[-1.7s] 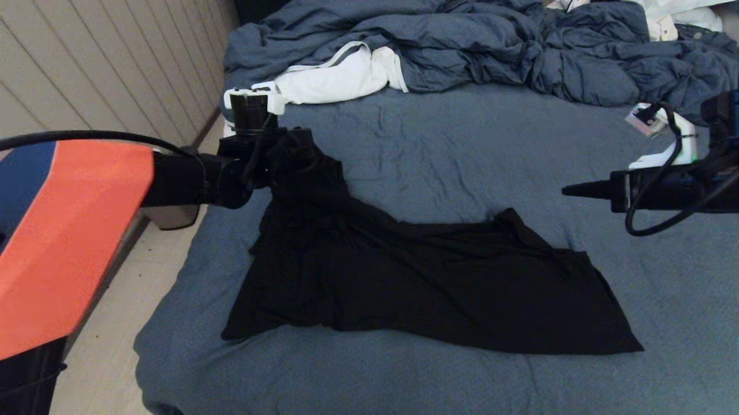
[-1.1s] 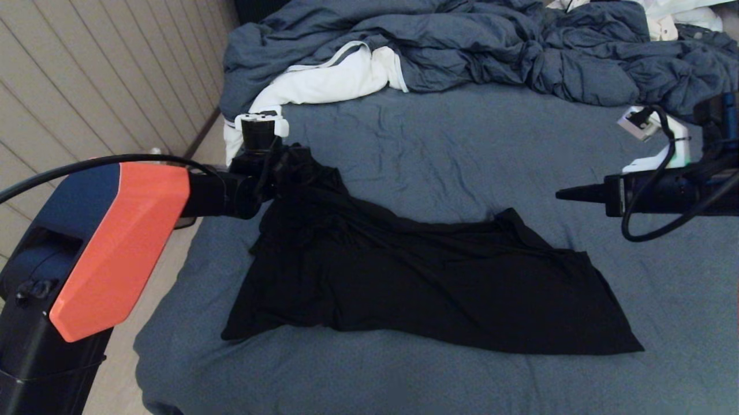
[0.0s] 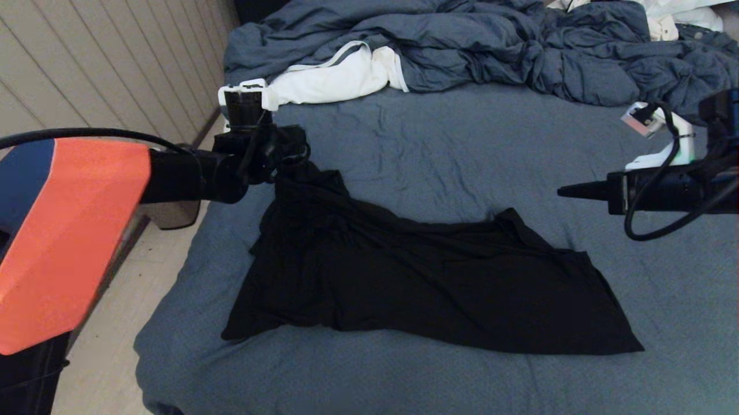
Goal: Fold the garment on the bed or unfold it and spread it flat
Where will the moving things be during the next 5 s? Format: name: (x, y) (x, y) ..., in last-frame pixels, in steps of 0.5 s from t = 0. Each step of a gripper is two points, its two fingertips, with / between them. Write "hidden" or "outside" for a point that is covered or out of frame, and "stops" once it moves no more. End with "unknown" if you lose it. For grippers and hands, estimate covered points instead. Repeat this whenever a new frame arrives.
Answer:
black T-shirt with moon print: (411, 278) (411, 278) (411, 278) (411, 278) (411, 278) (411, 278) (411, 278) (411, 279) (408, 283) (405, 291) (404, 295)
robot's left gripper: (268, 135)/(308, 129) (281, 172)/(306, 167) (302, 204)/(303, 203) (301, 220)/(328, 213) (299, 232)/(338, 223) (305, 228)/(332, 222) (318, 227)/(318, 227) (306, 247)/(307, 246) (302, 333)/(304, 333) outside outside

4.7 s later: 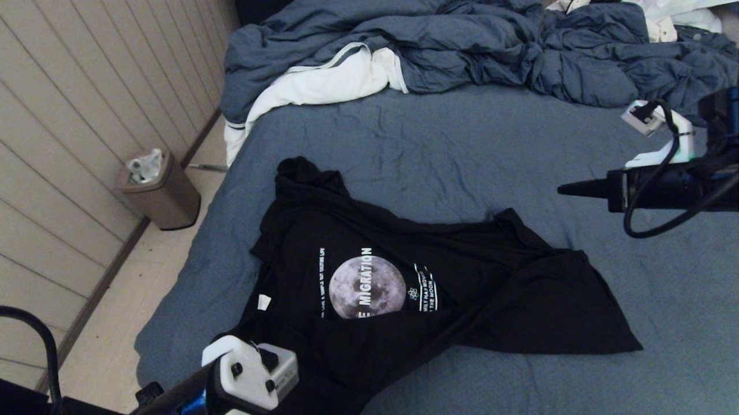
robot's left gripper: outside outside outside (339, 341)/(402, 359) (347, 302)/(399, 303) (339, 276)/(386, 271) (325, 263)/(369, 255) (324, 263)/(367, 254) (338, 255)/(351, 252) (345, 253)/(346, 252) (345, 254)/(346, 253)
robot's right gripper: (566, 188)/(567, 188) (564, 191)/(565, 191) (562, 193)/(563, 192) (547, 198)/(548, 198) (531, 229)/(532, 228) (571, 226)/(572, 226) (566, 240)/(587, 237) (560, 256)/(598, 251) (557, 256)/(601, 250) (552, 258)/(598, 252) (549, 257)/(596, 251)

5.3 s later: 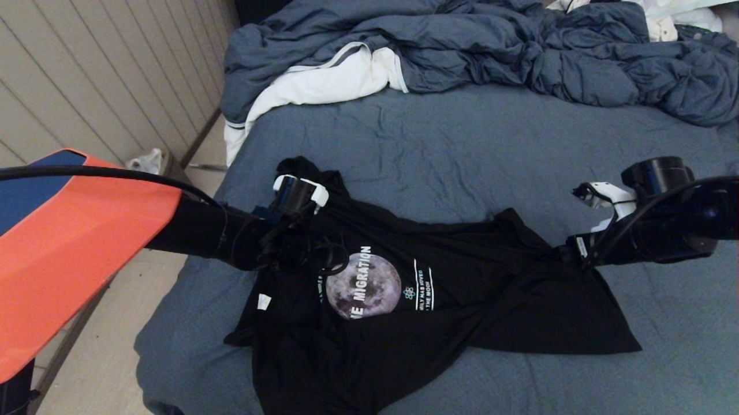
robot's right gripper: (546, 258)/(593, 252) (558, 255)/(579, 252) (570, 254)/(572, 253) (602, 253)/(604, 252) (612, 255)/(614, 255) (609, 248)/(611, 248) (606, 251)/(610, 250) (593, 253)/(625, 248) (576, 265)/(618, 257) (568, 272)/(614, 264) (571, 273)/(606, 266)

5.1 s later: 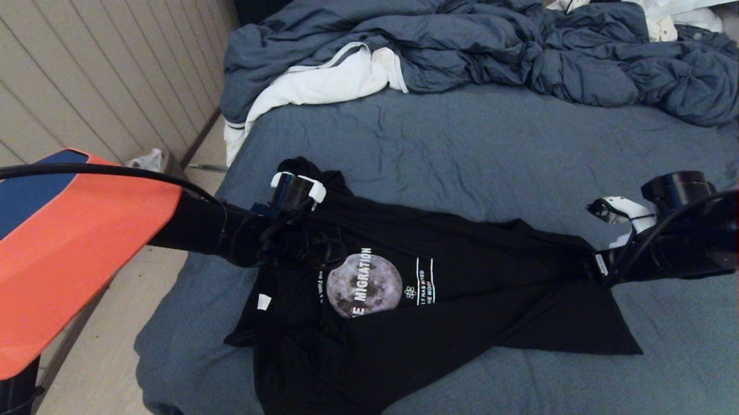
black T-shirt with moon print: (409, 293) (409, 293) (409, 293) (409, 293) (409, 293) (411, 293) (417, 297) (426, 302) (434, 307) stops
robot's right gripper: (568, 274)/(606, 267) (565, 273)/(609, 264) (564, 274)/(610, 265) (573, 272)/(601, 267) (587, 267)/(588, 266) (614, 298)/(615, 297) (665, 365)/(667, 365) outside outside outside outside

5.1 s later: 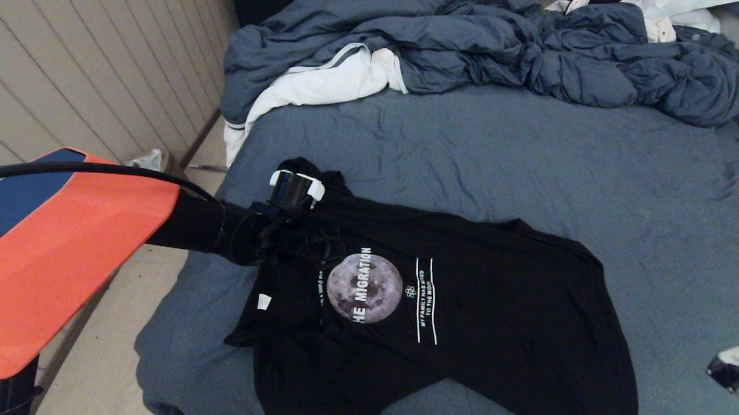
robot's left gripper: (342, 248)/(343, 248) (330, 233)/(331, 233) (323, 236)/(324, 236) (328, 238)/(329, 238) stops
robot's right gripper: outside (640, 324)/(698, 319) (535, 274)/(582, 270) (470, 279)/(496, 270) (419, 293)/(454, 276) (396, 317)/(406, 310) (381, 327)/(382, 326) (375, 333)/(377, 332) (396, 380)/(398, 378) (406, 390)/(407, 389) (361, 319)/(363, 318)

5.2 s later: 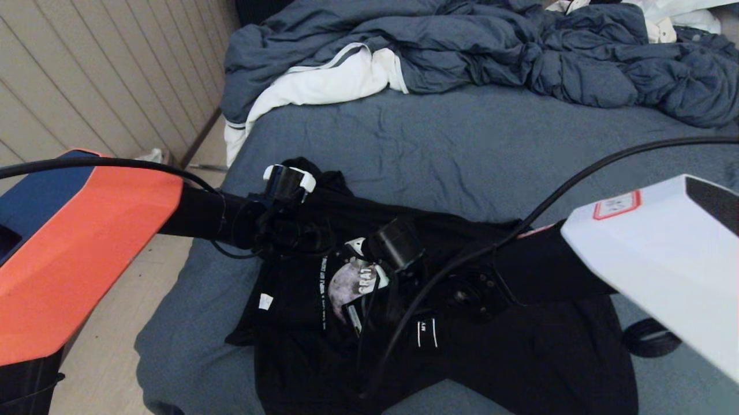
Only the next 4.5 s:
robot's left gripper: (331, 243)/(332, 243) (331, 243)/(332, 243) (330, 243)/(331, 243) (316, 228)/(317, 227) (302, 206)/(303, 206) (289, 191)/(290, 190) (277, 182)/(278, 182) (280, 186)/(281, 186) stops
robot's right gripper: (353, 316)/(354, 315) (371, 351)/(372, 350) (403, 402)/(405, 400) (414, 396)/(415, 394) (433, 275)/(435, 275) (449, 233)/(451, 232) (493, 201)/(494, 201) (536, 196)/(538, 195) (534, 205)/(546, 204) (520, 213)/(554, 208)

